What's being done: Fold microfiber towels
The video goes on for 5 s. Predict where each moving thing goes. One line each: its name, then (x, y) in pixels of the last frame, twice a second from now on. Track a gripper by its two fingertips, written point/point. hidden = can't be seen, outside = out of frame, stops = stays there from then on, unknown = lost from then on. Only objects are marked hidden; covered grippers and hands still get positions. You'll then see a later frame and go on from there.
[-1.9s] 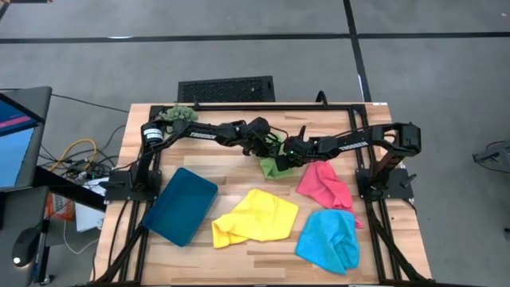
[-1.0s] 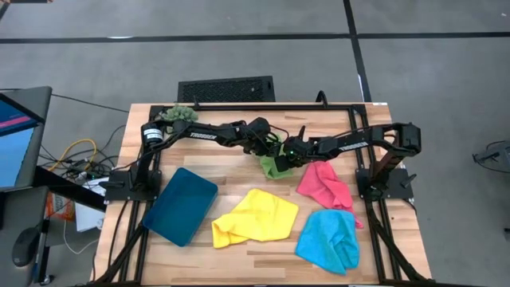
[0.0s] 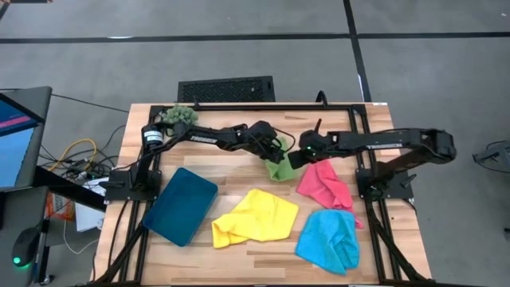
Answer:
green microfiber towel: (280, 160) (282, 161) (280, 161) (272, 162) (256, 162) stops
robot's left gripper: (281, 157)/(284, 159) (284, 155)/(286, 157) (270, 162)/(273, 164) (266, 165)/(268, 166) (248, 161)/(251, 163) (247, 162)/(250, 165) (260, 161)/(263, 163) (243, 150)/(245, 152) (232, 151)/(231, 158) (238, 149)/(234, 161) (238, 150)/(234, 161)
robot's right gripper: (297, 158)/(298, 158) (289, 164)/(290, 164) (296, 163)/(297, 162) (295, 161)/(295, 161) (270, 168)/(270, 167) (264, 161)/(265, 161) (272, 150)/(273, 150) (284, 141)/(285, 140) (281, 155)/(282, 154) stops

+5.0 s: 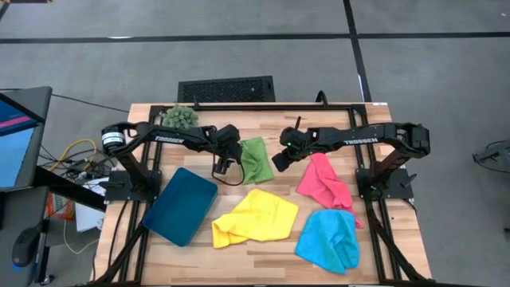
robot's left gripper: (238, 150)/(234, 161) (239, 151)/(238, 153) (245, 146)/(245, 146) (253, 144)/(253, 144) (261, 138)/(261, 142) (257, 136)/(258, 148) (249, 164)/(250, 174) (238, 151)/(244, 160) (261, 171)/(267, 182) (256, 177)/(261, 189) (252, 172)/(259, 183)
robot's right gripper: (282, 158)/(283, 157) (282, 157)/(283, 157) (282, 157)/(283, 157) (282, 157)/(283, 157) (282, 159)/(282, 158) (282, 160)/(283, 159) (282, 167)/(283, 166) (293, 156)/(293, 155) (307, 151)/(307, 150) (311, 156)/(311, 155) (310, 155)/(311, 155)

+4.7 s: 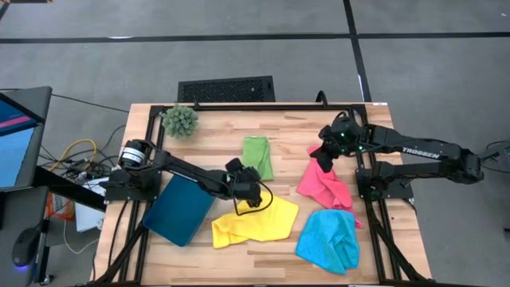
robot's left gripper: (252, 173)/(258, 183) (253, 171)/(259, 180) (257, 176)/(259, 181) (258, 181)/(259, 182) (261, 176)/(261, 176) (263, 171)/(263, 171) (260, 182)/(261, 186) (256, 174)/(260, 186) (254, 180)/(258, 190) (255, 180)/(257, 184) (256, 182)/(256, 182)
robot's right gripper: (310, 156)/(311, 155) (310, 155)/(311, 155) (310, 155)/(311, 155) (303, 156)/(303, 155) (285, 168)/(285, 167) (277, 173)/(278, 173) (275, 177)/(275, 177) stops

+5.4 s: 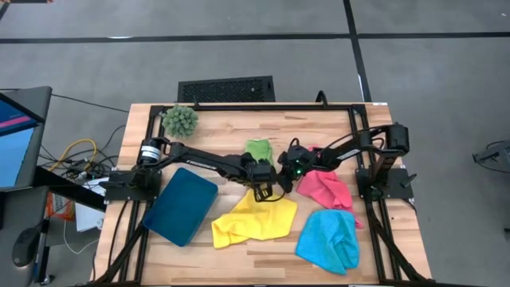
robot's left gripper: (260, 178)/(260, 178) (273, 177)/(273, 177) (272, 175)/(272, 175) (271, 179)/(271, 179) (270, 178)/(270, 178) (272, 173)/(272, 173) (273, 179)/(273, 179) (276, 181)/(279, 186) (275, 179)/(281, 188) (270, 174)/(277, 183) (265, 171)/(274, 180)
robot's right gripper: (273, 180)/(273, 180) (270, 183)/(270, 182) (270, 182)/(270, 182) (270, 180)/(270, 179) (270, 180)/(271, 178) (277, 169)/(278, 167) (276, 167)/(277, 166) (274, 170)/(275, 168) (274, 167)/(274, 165) (274, 163)/(274, 161) (278, 157)/(280, 155)

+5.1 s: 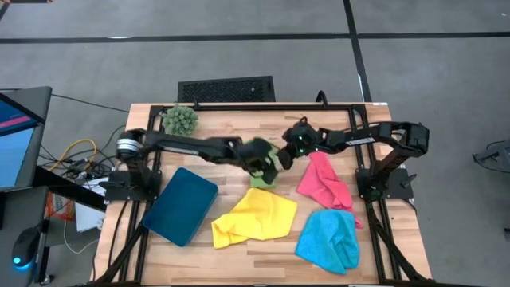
green microfiber towel: (262, 165) (262, 165) (262, 165) (262, 165) (262, 165) (262, 165) (262, 164) (258, 159) (241, 163) (202, 195) (172, 222)
robot's left gripper: (269, 165)/(277, 172) (239, 130)/(247, 136) (214, 127)/(225, 135) (251, 130)/(256, 140) (261, 140)/(262, 150) (258, 145)/(259, 152) (256, 151)/(256, 151) (255, 146)/(255, 146) (237, 157)/(237, 157) (197, 186)/(197, 186) (166, 217)/(166, 217)
robot's right gripper: (276, 155)/(277, 153) (262, 150)/(263, 137) (257, 147)/(258, 135) (284, 119)/(290, 107) (307, 113)/(315, 103) (308, 119)/(315, 108) (308, 120)/(315, 109) (308, 122)/(314, 111) (307, 123)/(313, 111) (306, 122)/(313, 111) (304, 119)/(311, 108)

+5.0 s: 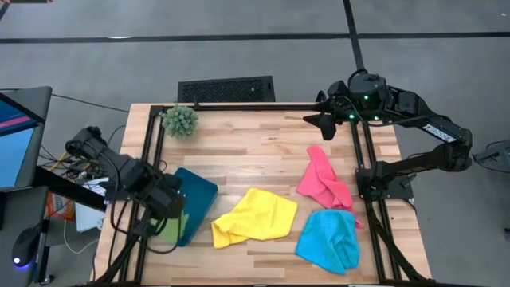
green microfiber towel: (172, 222) (165, 223) (172, 217) (178, 212) (181, 210) stops
robot's left gripper: (166, 217)/(166, 217) (165, 210)/(165, 210) (178, 207)/(178, 207) (186, 198)/(184, 200) (193, 181)/(189, 191) (238, 154)/(237, 166) (265, 165)/(265, 175) (295, 182)/(293, 193) (298, 198)/(293, 208) (296, 200)/(291, 210) (290, 206)/(289, 207)
robot's right gripper: (304, 119)/(311, 108) (304, 119)/(311, 108) (304, 120)/(311, 109) (305, 121)/(312, 110) (306, 122)/(313, 111) (314, 139)/(320, 127) (325, 157)/(332, 143) (335, 169)/(339, 155) (341, 172)/(347, 157) (338, 183)/(345, 169) (337, 194)/(343, 179)

